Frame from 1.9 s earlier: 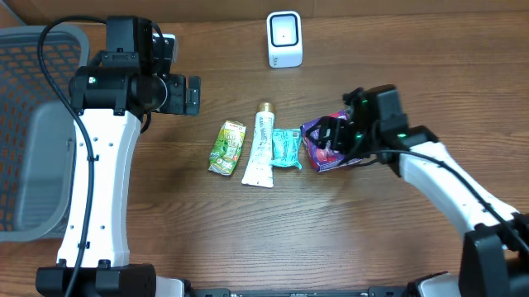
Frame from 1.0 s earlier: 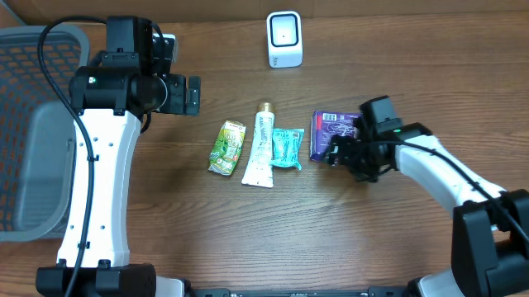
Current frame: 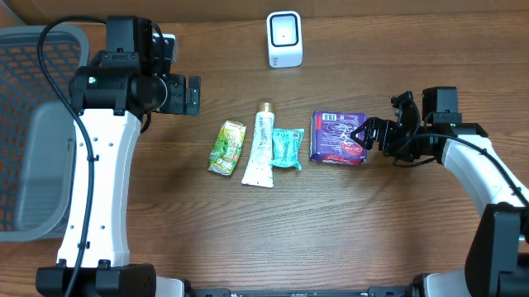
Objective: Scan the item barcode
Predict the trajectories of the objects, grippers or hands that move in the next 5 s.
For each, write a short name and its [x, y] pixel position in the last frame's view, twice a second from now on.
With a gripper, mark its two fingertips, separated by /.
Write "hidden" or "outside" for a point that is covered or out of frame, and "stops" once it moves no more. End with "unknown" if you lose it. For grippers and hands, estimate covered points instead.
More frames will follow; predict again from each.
purple package: [338, 138] [338, 138] [338, 138] [337, 140] [336, 145] [352, 124] [367, 121] [373, 120] [377, 119] [380, 116] [380, 94]
robot's right gripper: [352, 136]/[380, 145] [351, 137]/[378, 146] [346, 143]/[368, 152] [346, 145]/[359, 150] [347, 152]/[348, 152] [363, 131]/[364, 131] [382, 130]/[383, 130] [384, 131]/[385, 131] [387, 130]/[388, 130] [391, 129]/[392, 129] [397, 112]/[398, 111]

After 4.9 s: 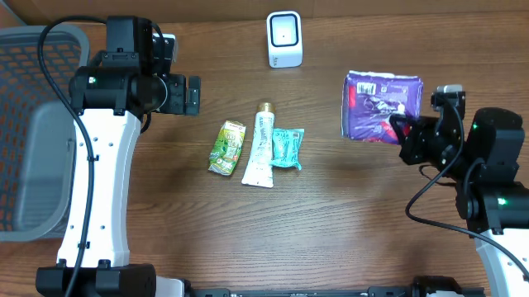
purple package: [381, 107] [377, 40] [339, 5] [313, 7] [303, 5] [300, 4] [299, 7] [316, 26] [362, 78] [406, 128] [442, 137]
robot's right gripper: [393, 118]/[394, 118] [389, 55]/[390, 55] [344, 3]/[345, 3] [319, 4]/[319, 4] [308, 9]/[308, 9] [308, 3]/[308, 3] [301, 7]/[301, 6] [317, 24]/[318, 23] [377, 92]/[377, 92] [425, 146]/[426, 147] [455, 154]/[455, 154]

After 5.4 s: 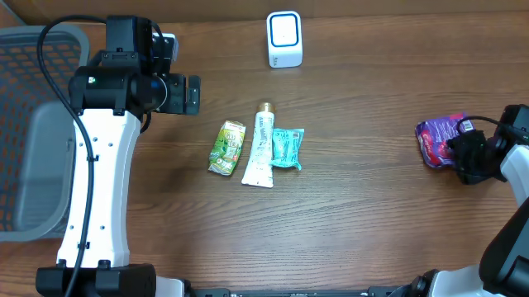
teal wipes packet: [286, 148] [286, 148] [286, 148] [286, 148] [287, 149] [290, 148] [300, 140] [311, 131] [317, 125] stops
robot's right gripper: [447, 146]/[456, 168] [450, 127]/[467, 154] [394, 126]/[421, 147] [313, 133]/[345, 138] [292, 154]/[311, 159] [293, 163]/[298, 166] [305, 159]/[305, 159] [327, 135]/[338, 128] [315, 105]/[348, 114] [319, 131]/[336, 147] [329, 139]/[329, 139]

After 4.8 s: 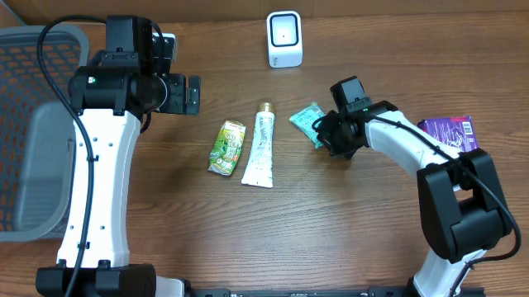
teal wipes packet: [315, 125] [317, 133] [315, 135] [315, 133] [320, 120] [326, 106] [329, 83] [328, 25] hidden hidden [286, 16]
robot's right gripper: [320, 140]/[327, 146] [332, 140]/[336, 140] [327, 117]/[347, 118] [318, 132]/[330, 135] [322, 132]/[322, 132] [337, 97]/[337, 97] [347, 91]/[348, 91] [348, 39]/[349, 38] [315, 1]/[316, 1] outside [286, 7]/[286, 7]

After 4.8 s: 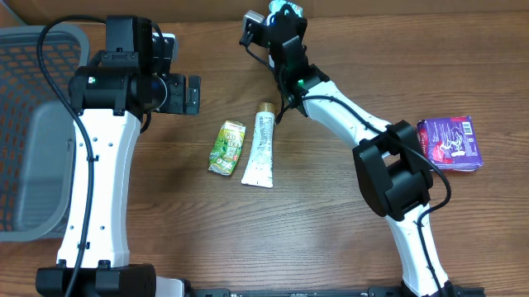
teal wipes packet: [286, 12] [287, 21] [287, 21] hidden [354, 106] [413, 118] [441, 126] stops
robot's right gripper: [288, 9]/[288, 8] [288, 16]/[288, 16] [288, 17]/[288, 16] [285, 31]/[285, 30] [346, 94]/[346, 94] [427, 114]/[428, 114] [443, 114]/[477, 136] [415, 62]/[443, 86] [290, 113]/[315, 120] [262, 147]/[282, 153] [263, 155]/[265, 155]

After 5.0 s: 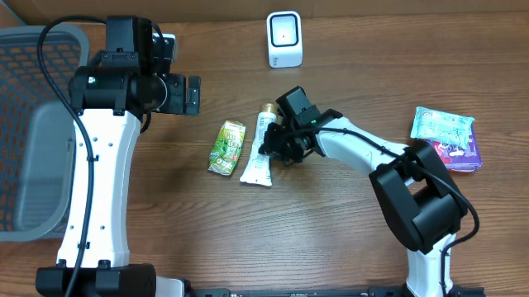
white tube with gold cap: [262, 146] [277, 130] [305, 104] [326, 63] [321, 42] [310, 27] [302, 21] [312, 34] [343, 68] [383, 120] [404, 135]
robot's right gripper: [263, 155]/[265, 155] [273, 147]/[274, 147] [307, 115]/[307, 115] [322, 92]/[322, 92] [320, 11]/[321, 11] [316, 8]/[317, 8] [311, 26]/[311, 26] [313, 28]/[313, 28] [350, 63]/[350, 63] [389, 130]/[389, 130] [405, 136]/[432, 149]

